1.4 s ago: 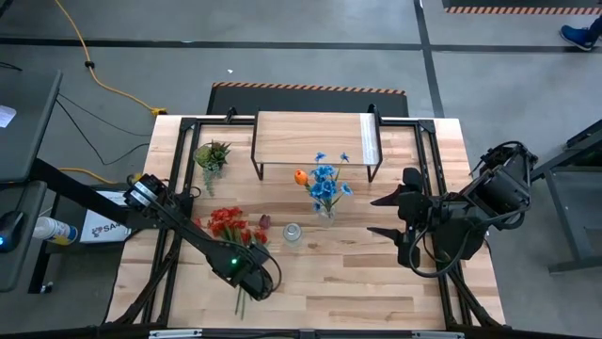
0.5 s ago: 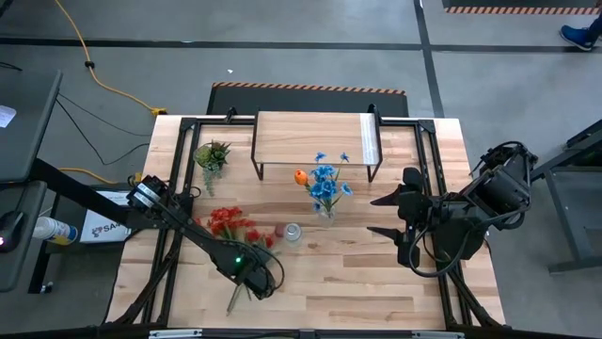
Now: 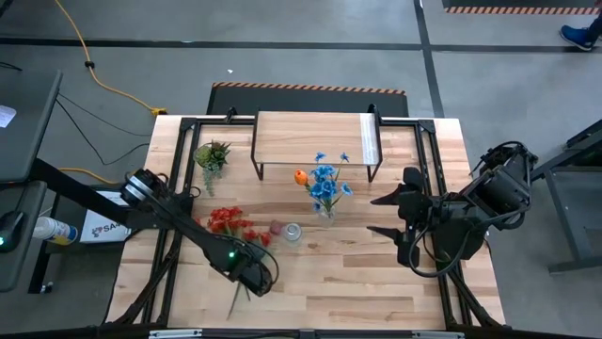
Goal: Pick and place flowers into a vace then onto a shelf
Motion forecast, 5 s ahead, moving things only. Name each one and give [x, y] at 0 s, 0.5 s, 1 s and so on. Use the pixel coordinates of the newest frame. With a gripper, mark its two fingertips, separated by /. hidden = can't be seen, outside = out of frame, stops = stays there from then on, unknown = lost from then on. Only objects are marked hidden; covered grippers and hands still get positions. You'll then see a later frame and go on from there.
dark purple tulip: [257, 261] [250, 242] [243, 224] [231, 179] [221, 143] [214, 132] [216, 152] [221, 178] [227, 202] [239, 217] [250, 219]
robot's left gripper: [250, 273]/[252, 274] [247, 262]/[248, 263] [245, 247]/[246, 248] [225, 205]/[226, 206] [224, 165]/[225, 167] [219, 151]/[221, 153] [227, 166]/[229, 168] [237, 209]/[238, 211] [238, 232]/[238, 234] [252, 258]/[251, 261] [265, 250]/[264, 253]
robot's right gripper: [368, 227]/[371, 204] [368, 226]/[371, 203] [368, 226]/[371, 203] [367, 219]/[371, 196] [366, 210]/[372, 188] [366, 203]/[374, 181] [364, 199]/[372, 177] [363, 185]/[371, 163] [361, 178]/[370, 157] [360, 182]/[369, 161] [359, 194]/[365, 172]

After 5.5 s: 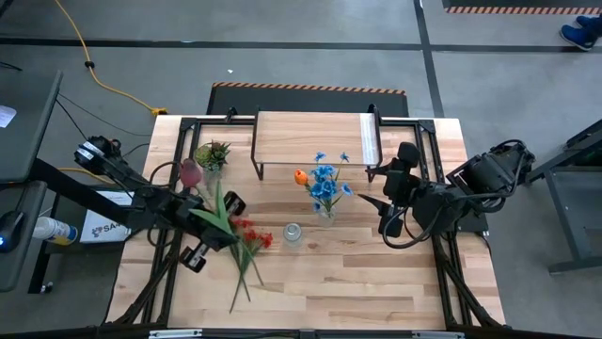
dark purple tulip: [216, 209] [230, 204] [238, 172] [254, 183] [269, 192] [278, 195] [285, 197] [287, 197] [289, 197] [291, 199] [291, 203]
robot's left gripper: [237, 240]/[236, 243] [252, 228]/[251, 231] [263, 198]/[263, 200] [272, 202]/[273, 204] [281, 209]/[283, 211] [288, 209]/[289, 211] [289, 206]/[290, 207] [290, 204]/[292, 206] [289, 205]/[291, 206] [293, 211]/[294, 213] [291, 212]/[295, 217]
robot's right gripper: [359, 194]/[365, 172] [360, 194]/[365, 172] [360, 194]/[366, 172] [360, 189]/[367, 167] [361, 188]/[368, 166] [361, 188]/[368, 167] [361, 188]/[368, 167] [361, 186]/[368, 164] [359, 179]/[366, 159] stops

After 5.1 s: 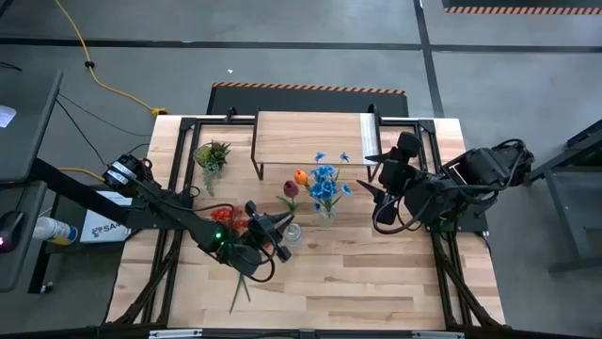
dark purple tulip: [291, 203] [306, 205] stops
robot's left gripper: [291, 212]/[295, 217] [292, 215]/[296, 220] [291, 215]/[295, 221] [287, 213]/[291, 219] [278, 208]/[282, 214] [292, 208]/[296, 213] [295, 219]/[298, 225] [299, 230]/[301, 236] [288, 251]/[289, 258] [252, 273]/[255, 277] [246, 264]/[250, 267]

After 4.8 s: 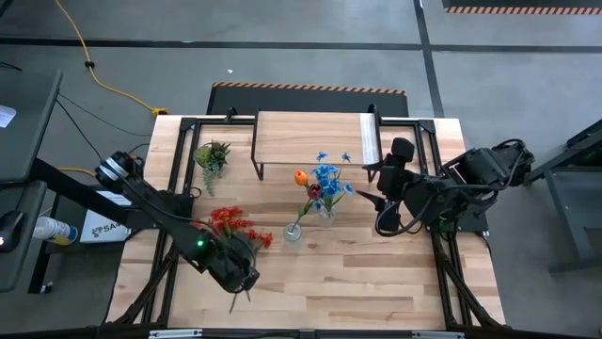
red flower sprig: [247, 251] [247, 251] [247, 251] [247, 251] [247, 251] [248, 251] [249, 251] [252, 250] [254, 248] [253, 240] [242, 206]
robot's left gripper: [248, 265]/[252, 269] [241, 266]/[246, 269] [241, 271]/[247, 274] [235, 274]/[246, 281] [235, 283]/[244, 289] [234, 282]/[243, 287] [234, 283]/[240, 286] [235, 283]/[237, 284] [239, 281]/[241, 282] [239, 271]/[241, 272] [236, 248]/[237, 249]

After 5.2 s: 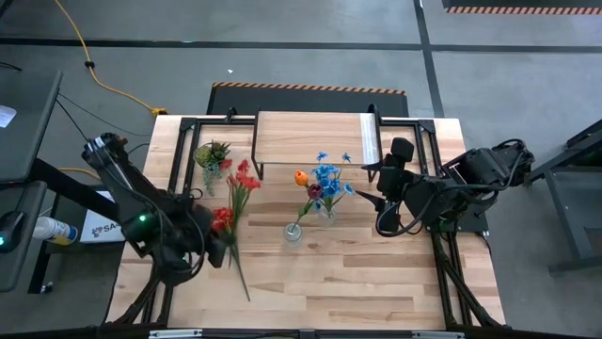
red flower sprig: [238, 193] [233, 176] [232, 175] [172, 209] [159, 218] [184, 226] [209, 235] [225, 233] [227, 216] [234, 199] [249, 182]
robot's left gripper: [234, 238]/[236, 239] [239, 219]/[240, 221] [239, 217]/[240, 220] [205, 243]/[206, 247] [194, 252]/[194, 255] [207, 240]/[207, 243] [242, 248]/[242, 252] [244, 259]/[244, 263] [267, 242]/[266, 246] [264, 226]/[264, 230] [273, 213]/[273, 215]

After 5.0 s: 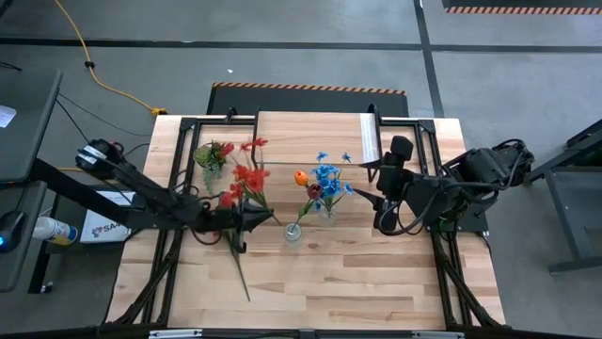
dark purple tulip: [307, 205] [307, 205] [307, 205] [307, 205] [307, 205] [307, 206] [307, 207] [308, 208] [309, 215] stops
red flower sprig: [249, 182] [255, 182] [262, 185] [265, 184] [268, 182] [275, 186] [281, 189] [285, 193] [287, 195] [290, 200] [289, 200]
robot's left gripper: [273, 213]/[273, 215] [277, 214]/[277, 217] [282, 216]/[282, 219] [283, 216]/[284, 218] [286, 213]/[286, 216] [292, 219]/[292, 222] [294, 221]/[294, 224] [294, 225]/[294, 229] [294, 227]/[294, 231] [292, 231]/[292, 236] [292, 229]/[292, 240]

